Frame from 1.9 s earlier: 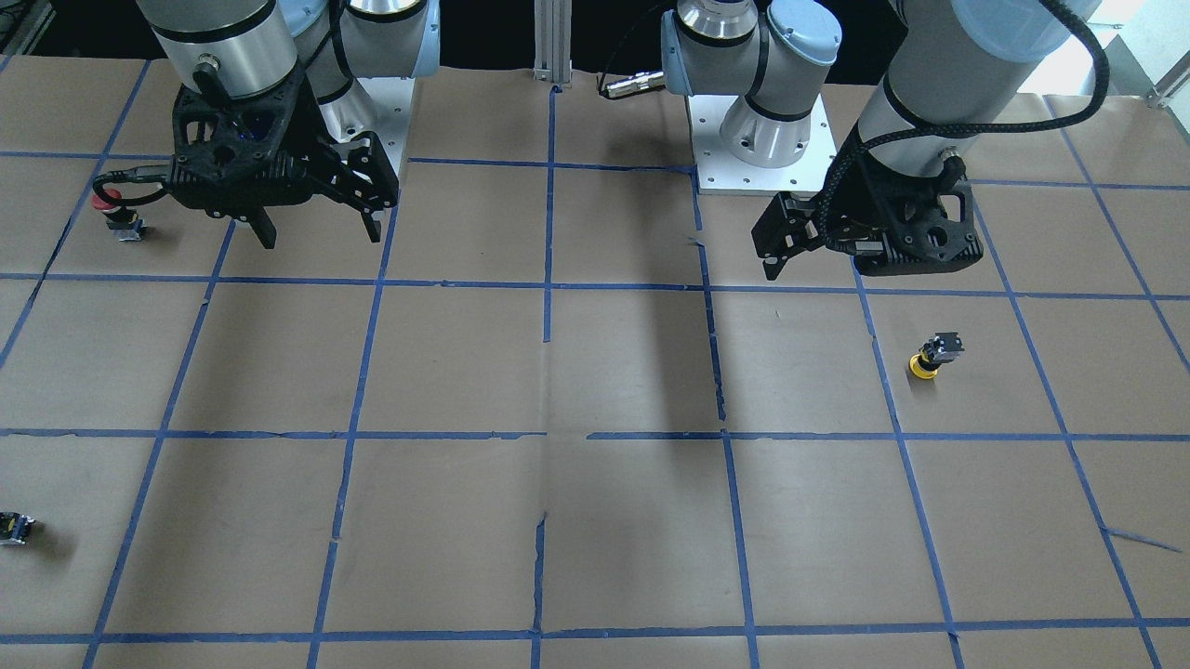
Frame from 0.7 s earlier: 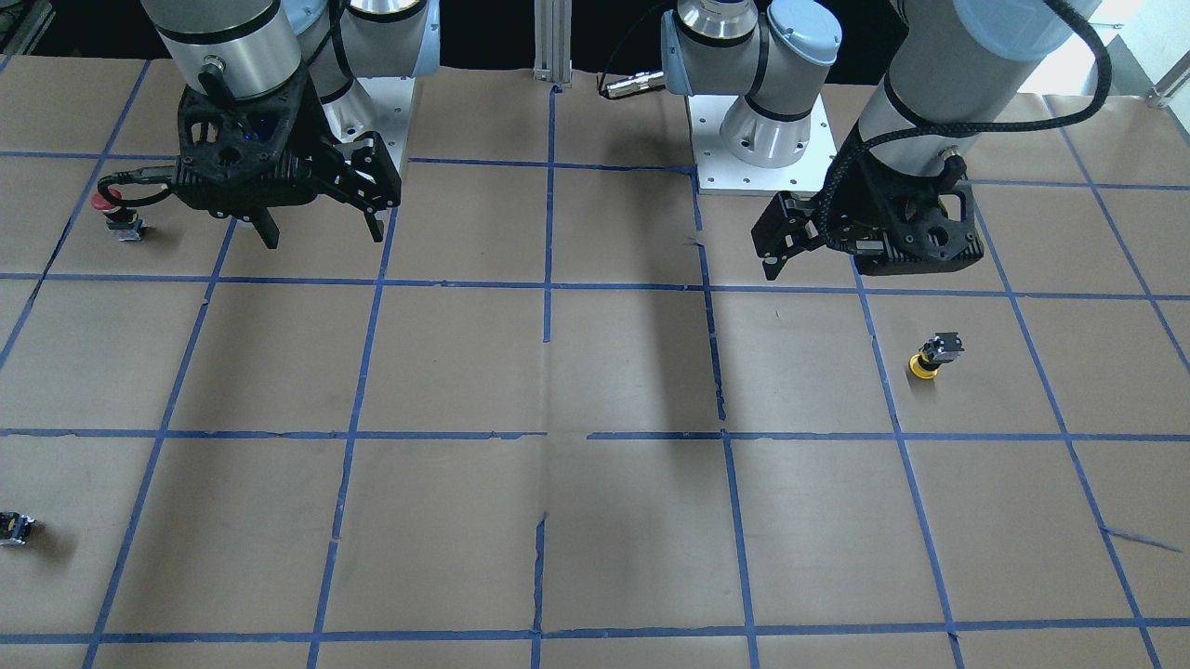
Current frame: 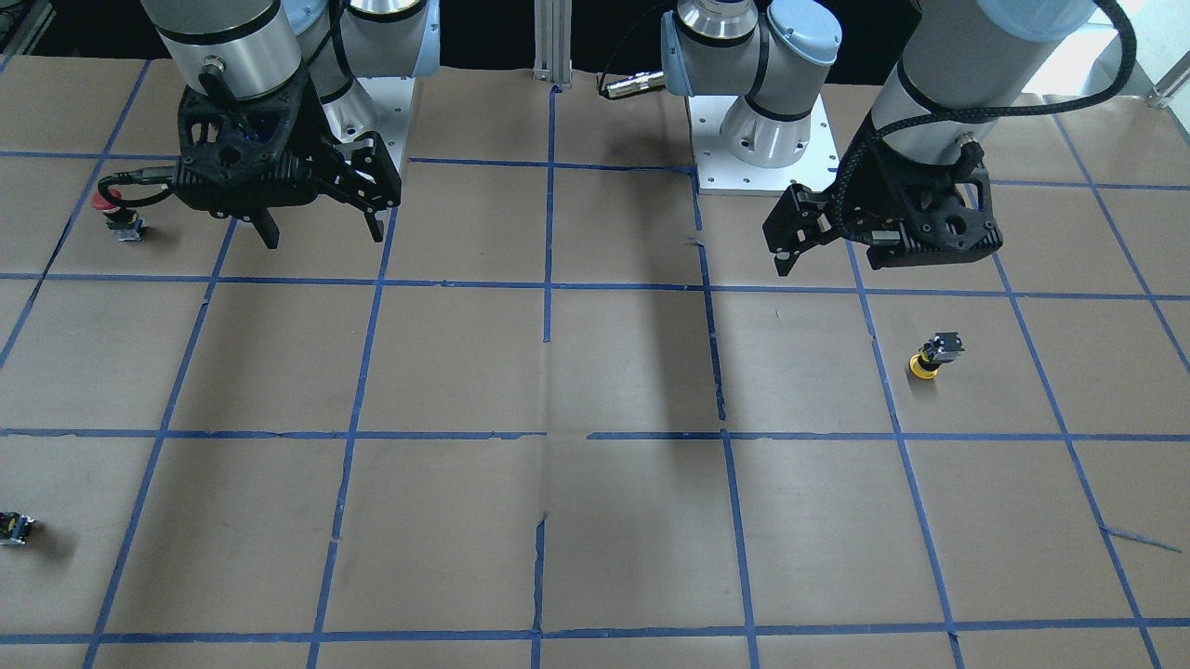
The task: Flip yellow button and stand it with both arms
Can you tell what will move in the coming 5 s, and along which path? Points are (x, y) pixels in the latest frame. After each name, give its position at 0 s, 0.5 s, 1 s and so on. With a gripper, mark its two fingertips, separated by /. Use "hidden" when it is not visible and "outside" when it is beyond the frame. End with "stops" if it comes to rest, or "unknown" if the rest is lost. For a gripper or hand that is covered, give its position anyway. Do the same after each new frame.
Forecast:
robot's left gripper: (867, 263)/(784, 269) (898, 266)/(815, 277) (967, 285)/(891, 302) (1036, 292)/(968, 306) (1023, 305)/(963, 316) (991, 314)/(933, 321) (984, 324)/(926, 331) (979, 329)/(922, 335) (966, 332)/(915, 336) (957, 337)/(921, 340) (958, 340)/(922, 343)

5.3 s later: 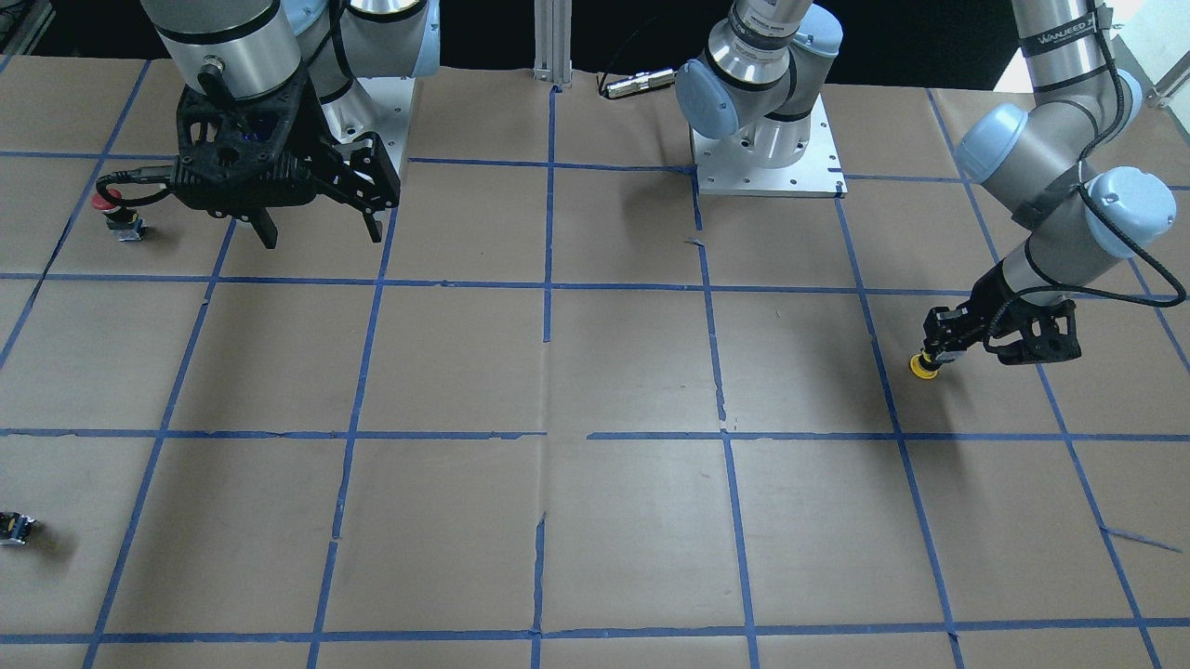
yellow push button: (935, 355) (943, 351) (946, 348) (877, 358) (785, 347) (658, 304) (572, 265) (533, 232) (494, 198) (490, 193) (487, 189)
robot's left gripper: (957, 344)/(924, 346) (955, 345)/(930, 347) (969, 338)/(944, 341) (941, 342)/(916, 349) (812, 347)/(795, 356) (689, 305)/(679, 317) (572, 228)/(566, 243) (533, 183)/(531, 198) (515, 181)/(514, 200) (506, 173)/(505, 191) (505, 171)/(504, 190)
robot's right gripper: (374, 237)/(278, 242) (374, 238)/(278, 243) (373, 237)/(277, 242) (373, 237)/(277, 242) (361, 240)/(264, 243) (294, 228)/(202, 225) (269, 174)/(220, 175) (323, 131)/(327, 135) (379, 158)/(396, 157) (458, 181)/(457, 175) (472, 180)/(470, 177)

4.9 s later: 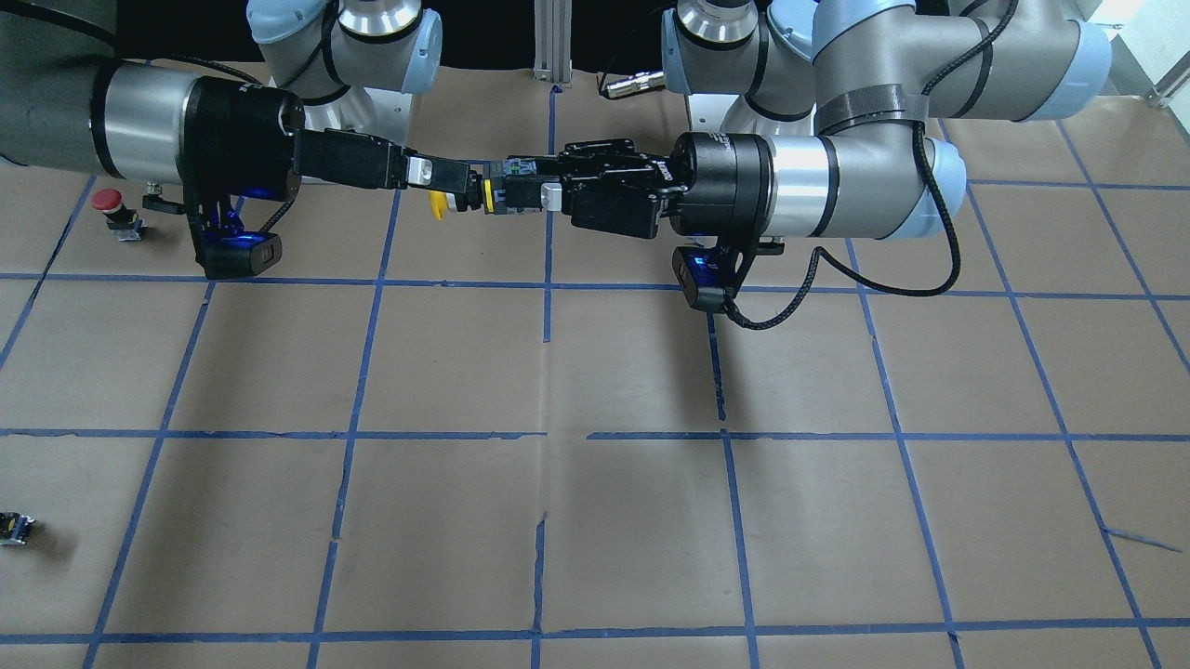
yellow push button: (487, 190) (485, 186) (478, 185) (450, 195) (366, 235) (295, 262) (235, 278) (175, 294) (119, 314) (73, 333) (82, 340)
robot's left gripper: (505, 172)/(504, 190) (505, 169)/(503, 187) (507, 153)/(506, 178) (529, 148)/(526, 187) (608, 213)/(596, 256) (692, 263)/(677, 310) (800, 282)/(760, 318) (896, 246)/(836, 283) (944, 232)/(874, 271) (868, 228)/(784, 249) (866, 225)/(780, 230)
robot's right gripper: (468, 179)/(466, 175) (479, 186)/(477, 185) (474, 185)/(473, 185) (451, 194)/(451, 193) (357, 239)/(357, 236) (302, 255)/(287, 253) (257, 265)/(232, 265) (194, 290)/(165, 289) (128, 310)/(97, 309) (85, 334)/(54, 338) (89, 339)/(58, 345)

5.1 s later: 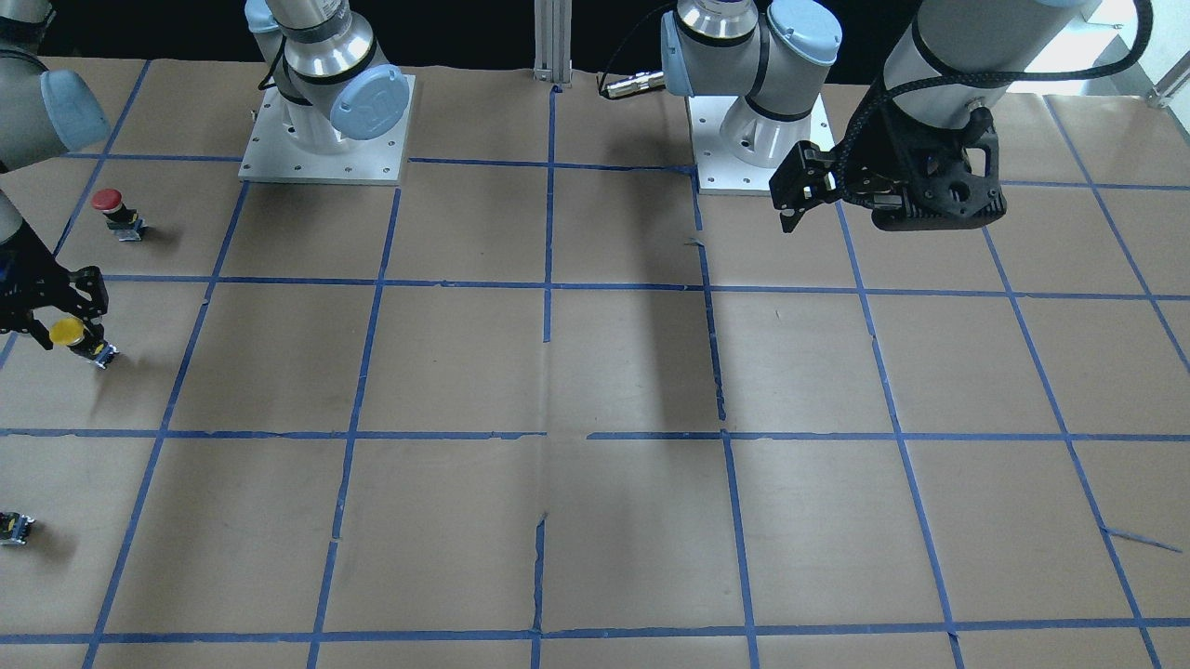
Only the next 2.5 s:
robot's left gripper: (872, 221)/(786, 225) (868, 197)/(786, 201) (858, 203)/(778, 207) (858, 205)/(777, 208) (865, 203)/(783, 206) (872, 211)/(789, 216)
robot's right gripper: (94, 337)/(57, 344) (93, 310)/(18, 328) (48, 271)/outside (93, 220)/outside (270, 207)/(171, 203) (333, 228)/(238, 219)

